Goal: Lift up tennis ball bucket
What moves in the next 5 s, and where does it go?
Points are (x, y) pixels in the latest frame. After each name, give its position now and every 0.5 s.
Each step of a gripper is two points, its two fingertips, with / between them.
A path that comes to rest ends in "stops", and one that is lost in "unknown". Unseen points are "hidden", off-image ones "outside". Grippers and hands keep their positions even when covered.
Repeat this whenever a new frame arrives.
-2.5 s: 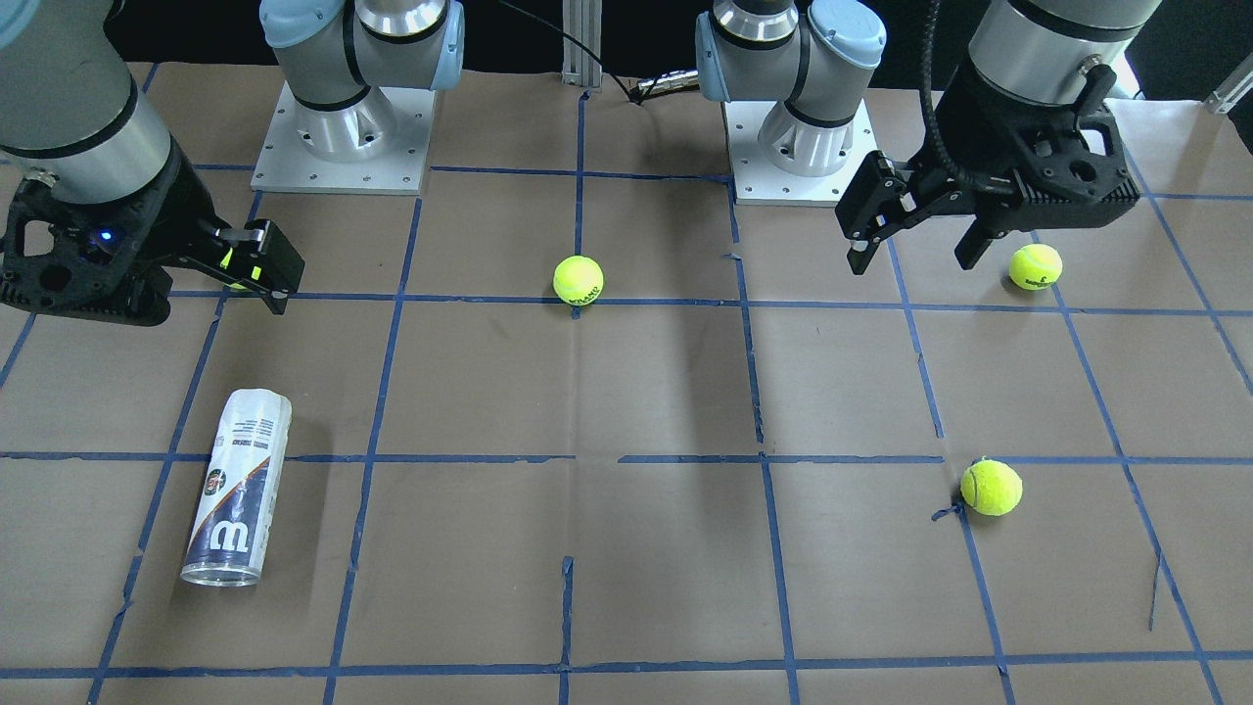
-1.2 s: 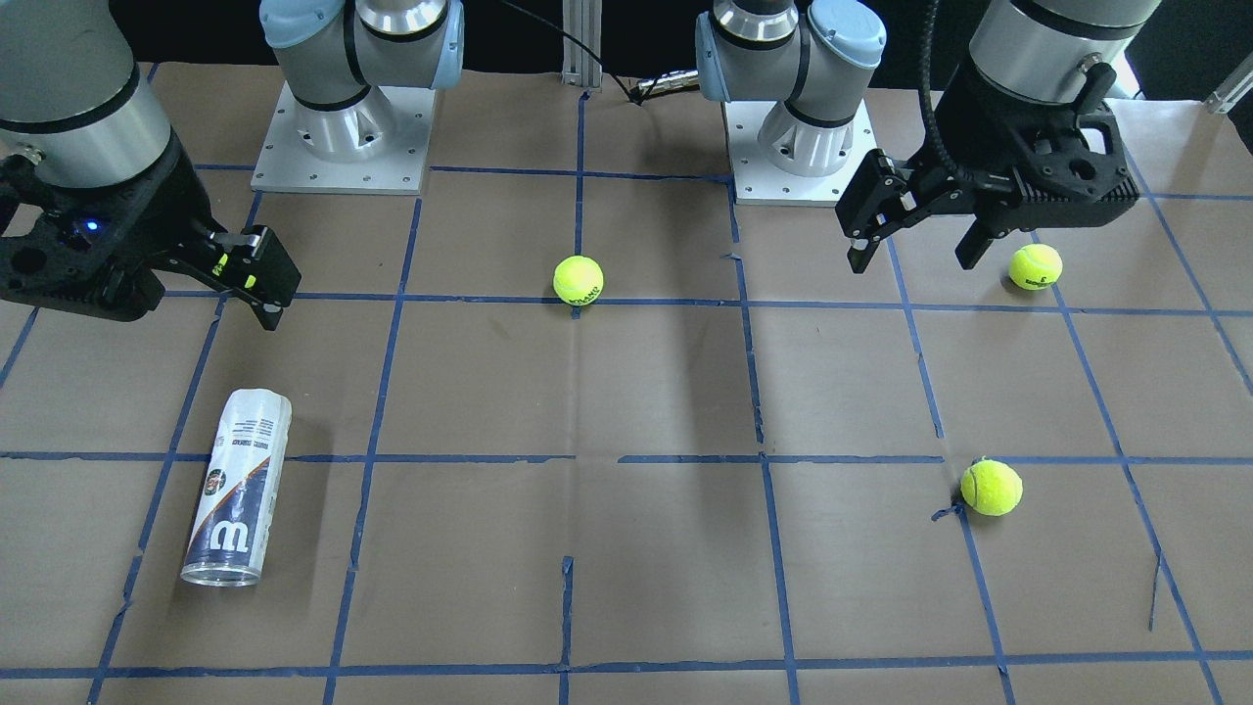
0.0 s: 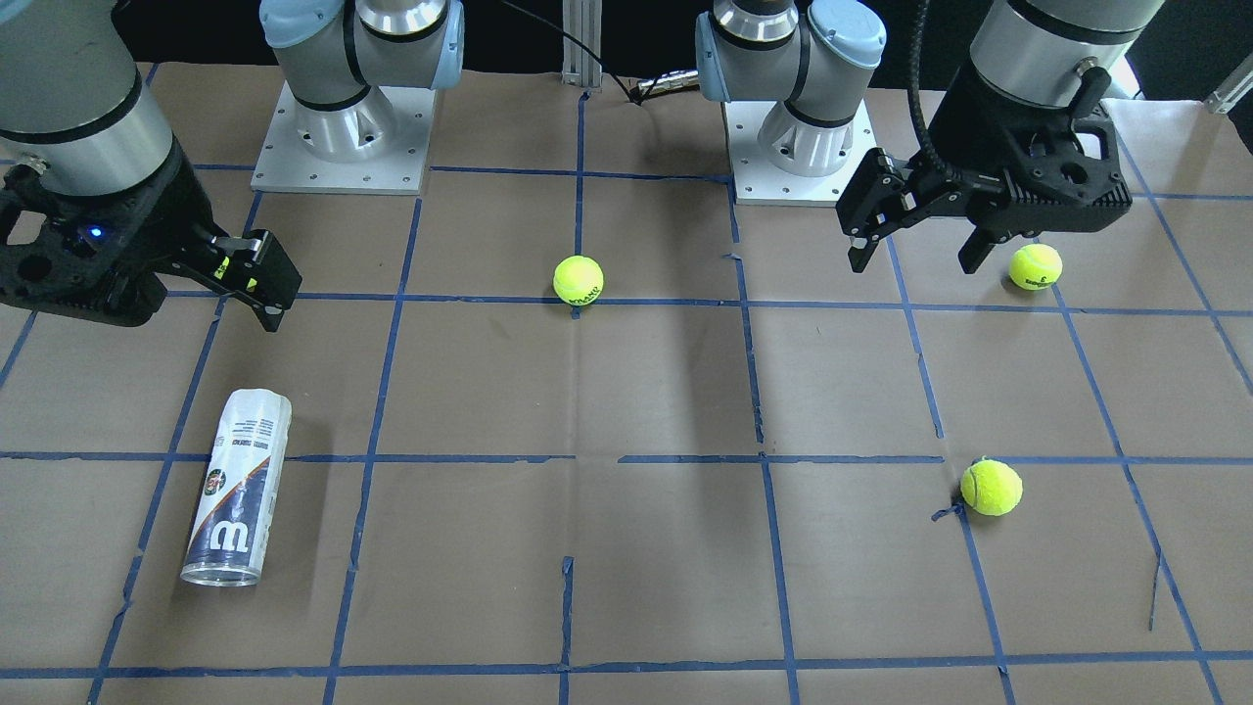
clear tennis ball can with white and blue label: (239, 488) (239, 488) (239, 488) (239, 488) (239, 488) (239, 488) (239, 488) (239, 488) (248, 490) (268, 496) (297, 502)
robot's right gripper: (273, 323)/(164, 304) (277, 322)/(169, 304) (296, 319)/(189, 303) (308, 325)/(200, 316) (246, 382)/(147, 382) (266, 422)/(180, 423) (263, 453)/(182, 455) (270, 473)/(192, 476) (280, 485)/(207, 487) (266, 493)/(215, 495) (341, 493)/(278, 510)

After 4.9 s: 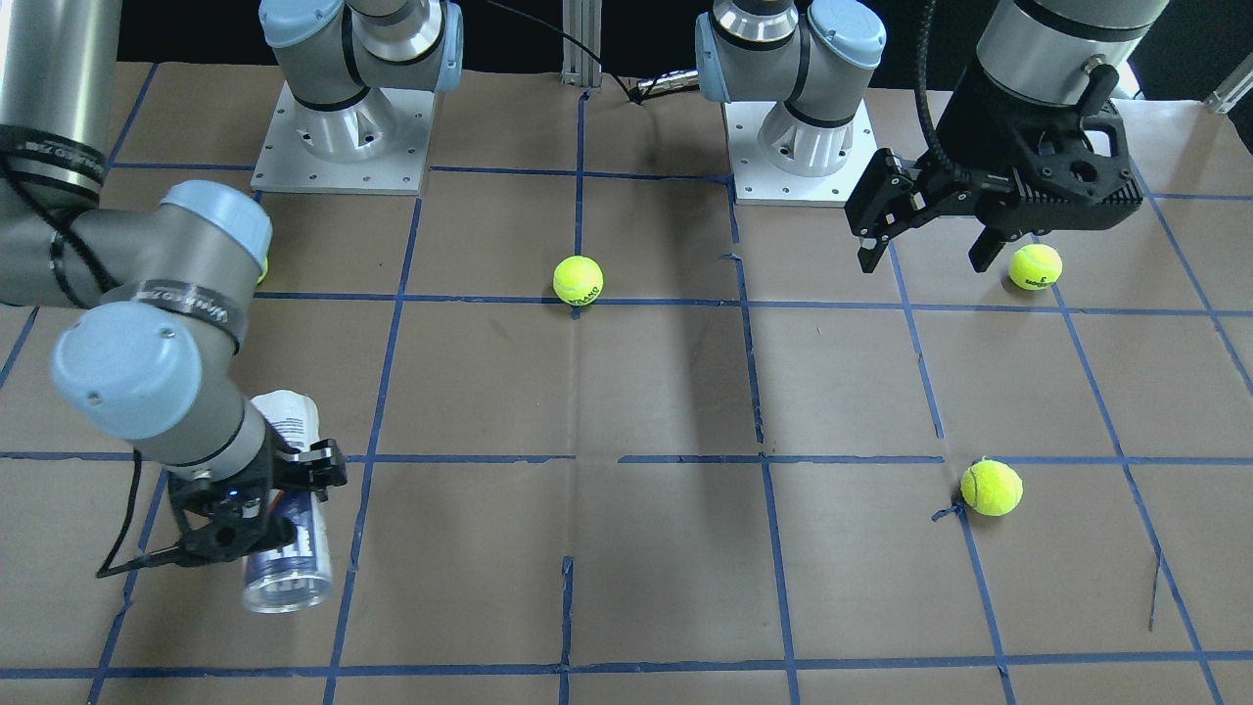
clear tennis ball can with white and blue label: (286, 501) (394, 512) (501, 523) (525, 538) (545, 554) (553, 562) (555, 564) (556, 562) (556, 548) stops
robot's left gripper: (970, 265)/(868, 266) (972, 266)/(871, 266) (973, 266)/(871, 266) (972, 266)/(871, 266) (973, 266)/(871, 266) (972, 266)/(870, 266) (969, 268)/(868, 268) (964, 278)/(862, 276) (902, 388)/(811, 381) (772, 485)/(701, 474) (678, 534)/(622, 520)
robot's right gripper: (323, 495)/(261, 509) (454, 495)/(399, 532) (519, 502)/(482, 552) (552, 516)/(532, 570) (554, 538)/(546, 594) (559, 529)/(553, 590) (558, 519)/(552, 591) (556, 544)/(540, 622) (482, 544)/(411, 620) (342, 439)/(229, 488) (283, 316)/(167, 341)

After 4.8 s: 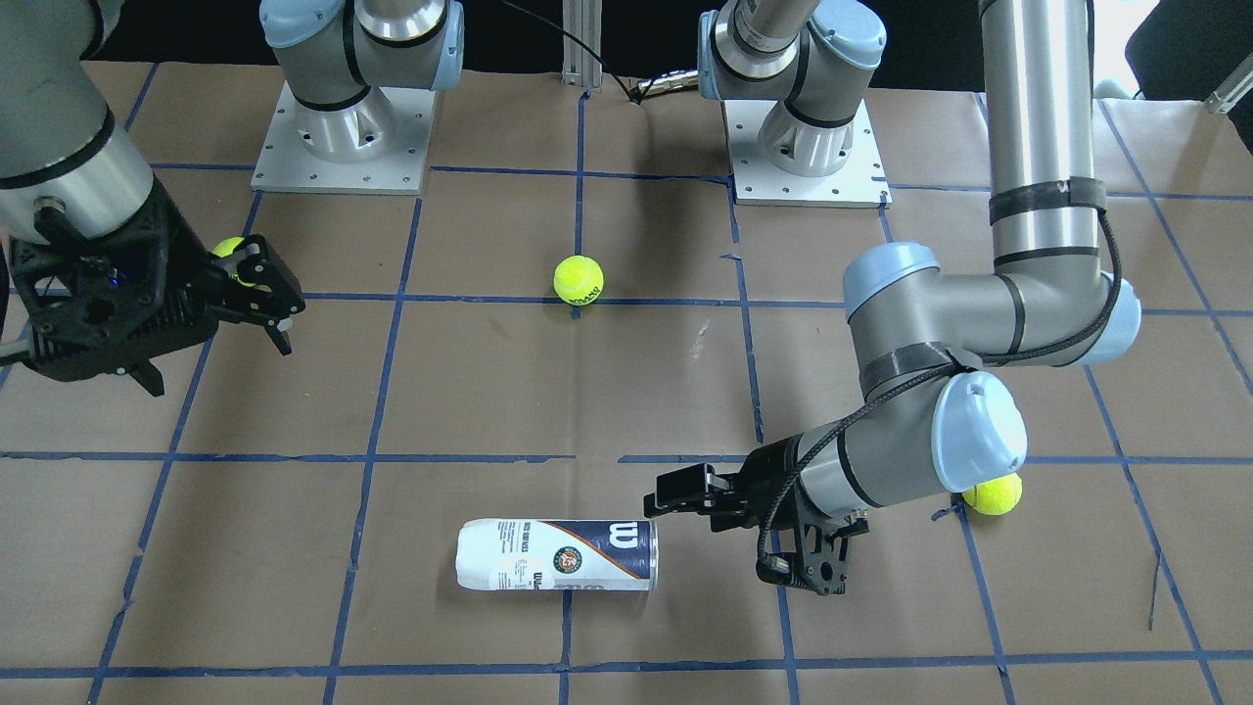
clear tennis ball can with white and blue label: (556, 554) (554, 548) (552, 542) (556, 538) (625, 548) (693, 558) (706, 553) (702, 543) (698, 534) stops
robot's left gripper: (708, 521)/(647, 508) (656, 543)/(606, 530) (621, 538)/(589, 530) (584, 516)/(579, 516) (657, 517)/(651, 517) (675, 515)/(669, 514) (678, 523)/(672, 522) (673, 516)/(667, 514) (667, 501)/(662, 500) (701, 503)/(637, 487) (759, 413)/(657, 393)
robot's right gripper: (284, 352)/(166, 389) (291, 285)/(180, 295) (301, 285)/(197, 282) (298, 293)/(194, 286) (301, 330)/(197, 319) stops

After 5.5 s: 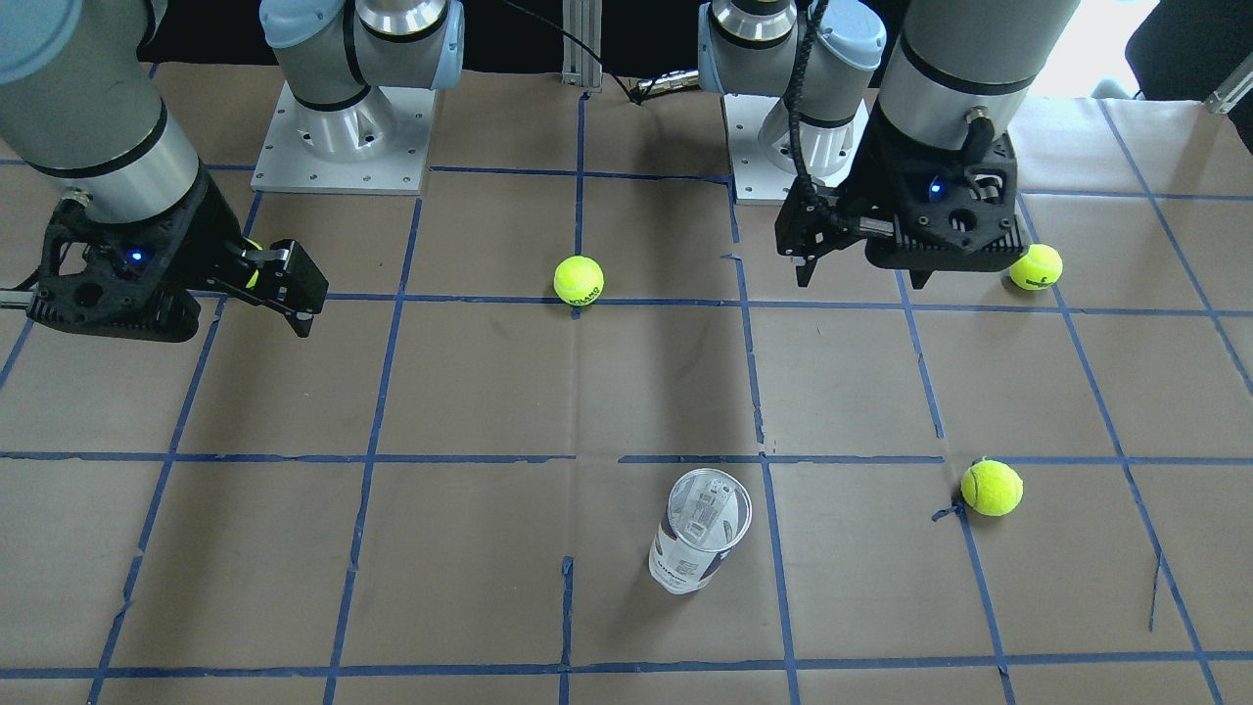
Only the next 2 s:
robot's left gripper: (904, 282)/(800, 279) (922, 254)/(824, 257) stops

